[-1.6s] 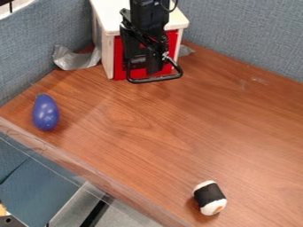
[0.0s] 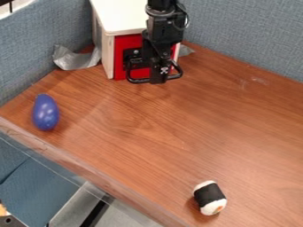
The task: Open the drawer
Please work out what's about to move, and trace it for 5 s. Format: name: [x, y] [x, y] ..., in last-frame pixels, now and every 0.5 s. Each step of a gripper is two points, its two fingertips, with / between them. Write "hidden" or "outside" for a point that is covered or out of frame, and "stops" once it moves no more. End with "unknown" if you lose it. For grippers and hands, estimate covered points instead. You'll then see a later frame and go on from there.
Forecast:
wooden drawer with red front: [139, 44] [139, 44] [139, 44] [139, 44] [141, 49] [145, 56] [151, 63] [154, 66] [156, 70] [158, 72] [158, 73]
black robot gripper: [158, 83]/[148, 65] [157, 89]/[148, 69] [155, 94]/[149, 80] [154, 91]/[152, 85] [156, 97]/[155, 92] [160, 106]/[159, 100] [170, 115]/[168, 109] [176, 119]/[173, 112] [178, 123]/[176, 116] [180, 126]/[178, 119] [181, 128]/[179, 121]

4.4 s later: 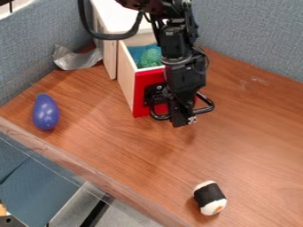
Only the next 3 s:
wooden drawer with red front: [158, 72] [158, 73] [160, 75] [161, 77] [163, 79] stops
black robot gripper: [180, 126]/[178, 119] [181, 128]/[179, 121] [183, 130]/[180, 123] [187, 134]/[182, 123] [193, 139]/[183, 121] [197, 122]/[183, 100] [192, 95]/[175, 72]

